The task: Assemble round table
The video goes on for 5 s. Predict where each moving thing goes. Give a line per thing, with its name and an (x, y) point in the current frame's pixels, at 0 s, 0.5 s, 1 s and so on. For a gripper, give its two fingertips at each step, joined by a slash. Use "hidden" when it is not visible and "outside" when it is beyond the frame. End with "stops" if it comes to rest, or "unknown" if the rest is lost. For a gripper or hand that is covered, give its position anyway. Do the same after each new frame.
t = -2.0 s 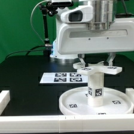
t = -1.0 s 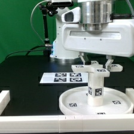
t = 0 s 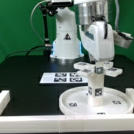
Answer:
gripper: (95, 68)/(99, 72) (96, 68)/(98, 73) (98, 59)/(102, 64) (94, 60)/(107, 64) (91, 61)/(112, 62) (88, 62)/(114, 61) (87, 64)/(111, 60) (88, 64)/(105, 59) (89, 65)/(99, 59) (97, 68)/(98, 61) (98, 69)/(98, 62)

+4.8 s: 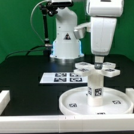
gripper: (98, 68)/(98, 61) (97, 69)/(97, 62) (94, 72)/(95, 65) (93, 74)/(94, 66) (93, 72)/(94, 67) (90, 72)/(96, 68) (87, 71)/(100, 68) (87, 70)/(102, 69) (87, 69)/(104, 70) (89, 69)/(104, 71) (92, 68)/(102, 72)

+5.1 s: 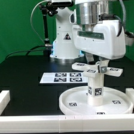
gripper: (93, 68)/(101, 72) (95, 68)/(99, 72) (97, 68)/(97, 72) (98, 65)/(98, 71) (99, 60)/(101, 65) (97, 59)/(108, 63) (93, 61)/(112, 62) (86, 62)/(112, 60) (85, 63)/(110, 59) (90, 64)/(110, 59) (92, 65)/(102, 59)

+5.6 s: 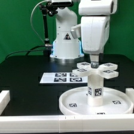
gripper: (96, 67)/(99, 60) (91, 71)/(94, 64) (91, 72)/(94, 65) (90, 73)/(95, 65) (91, 72)/(97, 65) (92, 72)/(100, 65) (91, 73)/(98, 67) (92, 72)/(97, 67) (90, 71)/(103, 68) (89, 70)/(104, 68) (86, 60)/(108, 58)

